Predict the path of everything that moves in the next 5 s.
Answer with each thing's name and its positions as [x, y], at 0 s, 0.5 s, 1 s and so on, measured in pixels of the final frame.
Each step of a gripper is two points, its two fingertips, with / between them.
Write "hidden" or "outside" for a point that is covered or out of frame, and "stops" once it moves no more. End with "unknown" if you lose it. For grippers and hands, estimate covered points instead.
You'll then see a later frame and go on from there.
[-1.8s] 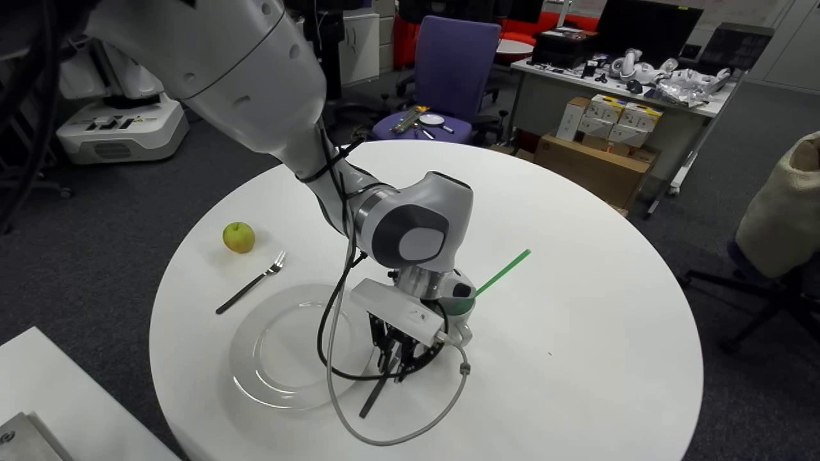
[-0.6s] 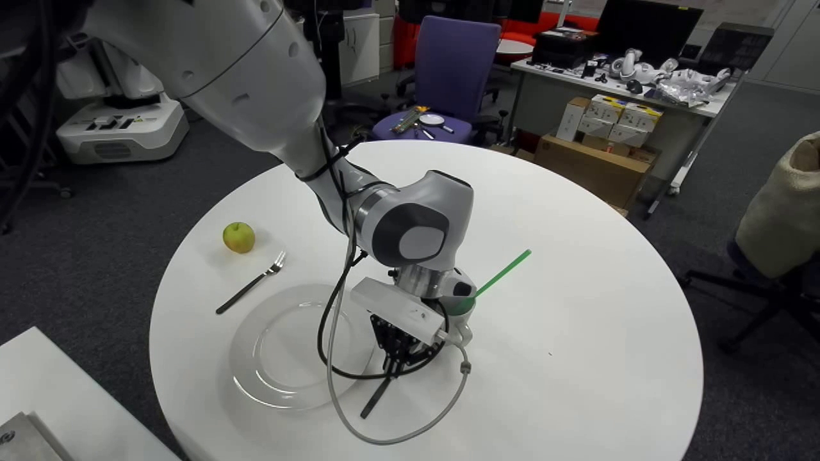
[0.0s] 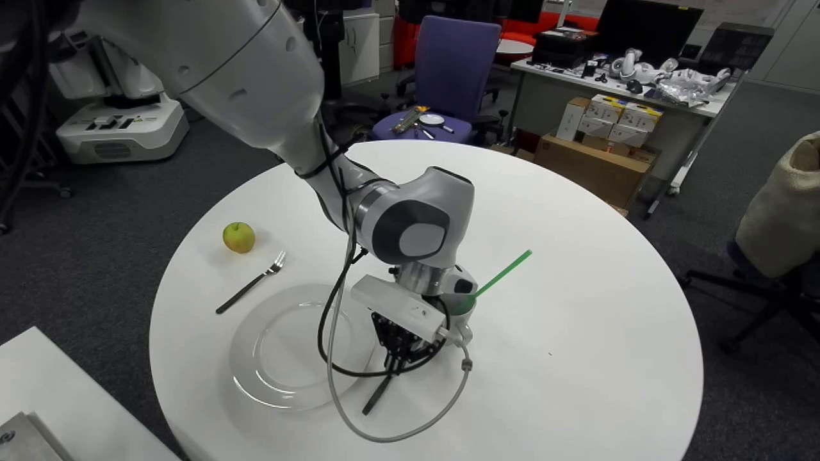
gripper: [396, 375]/[392, 373] [399, 362]/[395, 360] [408, 363]/[384, 349] [411, 372]/[382, 362] [408, 368]/[380, 358] [411, 357]/[389, 349] [421, 356]/[377, 339] [423, 348]/[377, 331] [422, 347]/[376, 330] [421, 349]/[375, 332] [418, 361]/[373, 345]

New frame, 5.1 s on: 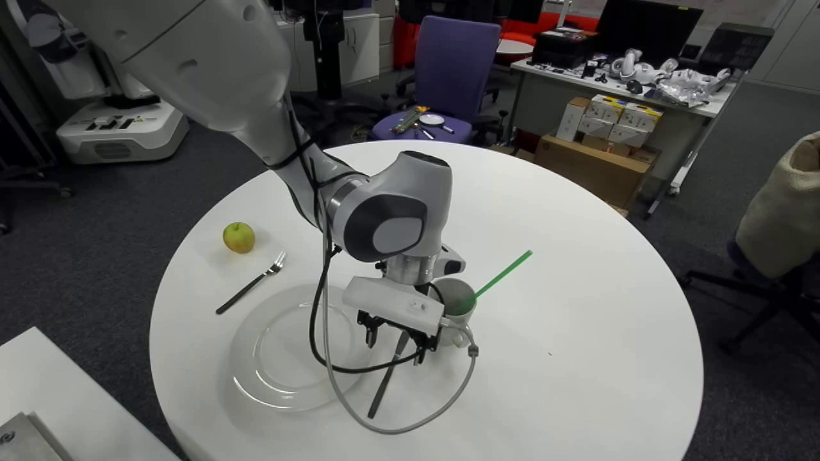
table knife with dark handle: [391, 368] [391, 368] [391, 368] [391, 368] [391, 370] [388, 367] [385, 360] [380, 354] [361, 346] [338, 339] [325, 335]
gripper: [417, 362]/[374, 347] [410, 370]/[386, 362] [398, 386]/[373, 377] [393, 396]/[372, 388] [388, 399]/[382, 396] [389, 399]/[383, 396] [381, 392]/[375, 390] [376, 384]/[369, 382] [354, 377]/[348, 375] [320, 362]/[314, 359] [299, 355]/[294, 352]

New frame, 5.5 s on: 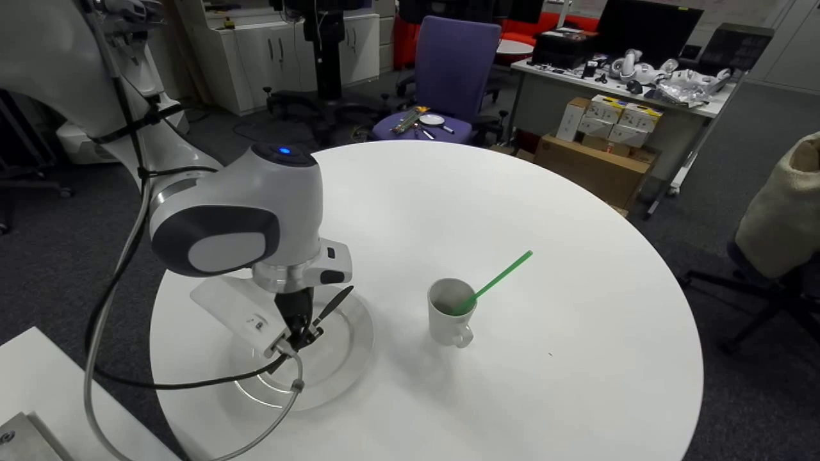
table knife with dark handle: [311, 330] [306, 341] [305, 347] stops
gripper: [292, 354]/[287, 351] [286, 365]/[281, 362] [284, 372]/[279, 368] [288, 371]/[283, 367] [290, 370]/[285, 366] [291, 370]/[287, 367] [295, 371]/[288, 365] [309, 371]/[279, 352] [305, 348]/[263, 325] [286, 331]/[243, 312] [286, 330]/[242, 312]

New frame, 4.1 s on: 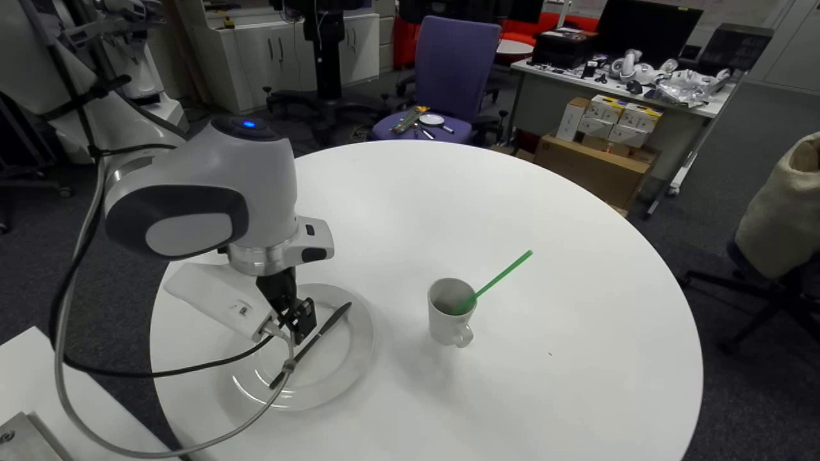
gripper: [298, 342]/[256, 319] [286, 330]/[242, 312] [286, 331]/[242, 312] [271, 313]/[231, 295] [243, 293]/[210, 274] [244, 290]/[215, 269] [264, 288]/[237, 270] [267, 285]/[240, 267] [261, 286]/[239, 271] [253, 284]/[245, 278] [252, 284]/[247, 280]

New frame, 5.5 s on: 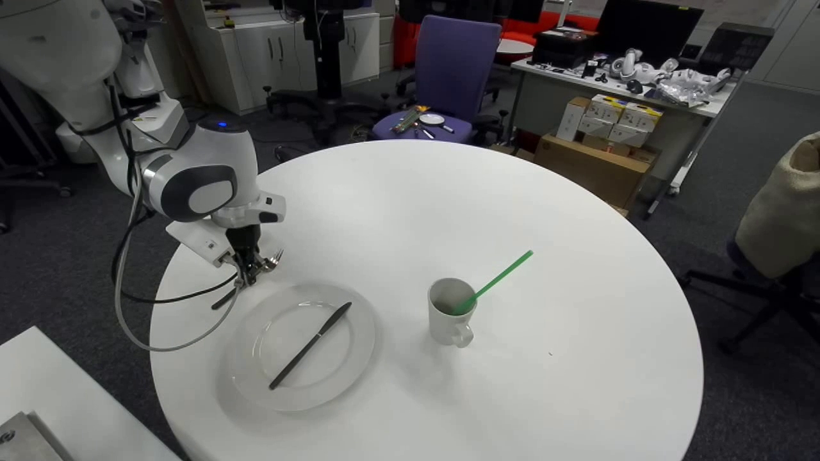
fork with dark handle: [249, 280] [241, 284] [247, 284] [250, 290] [265, 305] [274, 312] [278, 315] [283, 319] [287, 323] stops
gripper: [252, 283]/[248, 280] [245, 287]/[241, 284] [252, 287]/[247, 284] [255, 294]/[251, 291] [271, 308]/[266, 305] [280, 316]/[275, 313] [284, 318]/[279, 315] [289, 323]/[284, 320] [291, 327]/[287, 324] stops

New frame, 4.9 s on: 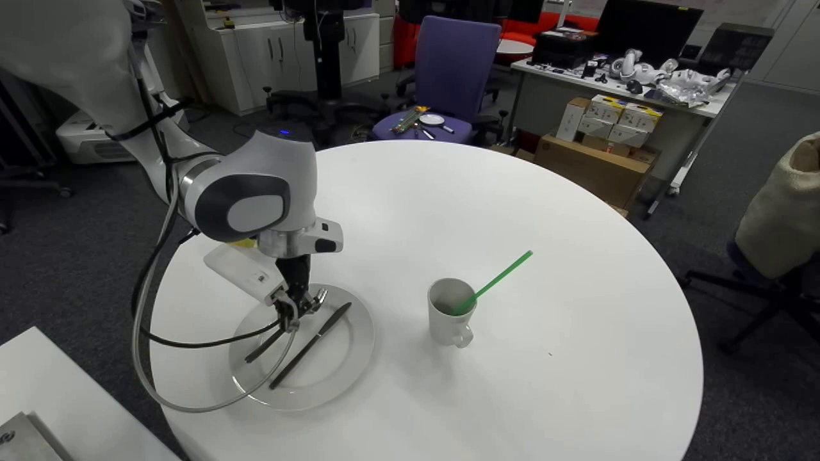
gripper: [292, 329]/[287, 326] [294, 331]/[289, 328] [296, 335]/[291, 331] [299, 334]/[294, 331] [300, 335]/[296, 331] [301, 334]/[296, 331] [306, 333]/[295, 326] [307, 329]/[299, 323] [309, 322]/[302, 318] [299, 312]/[297, 312] [299, 302]/[274, 293]

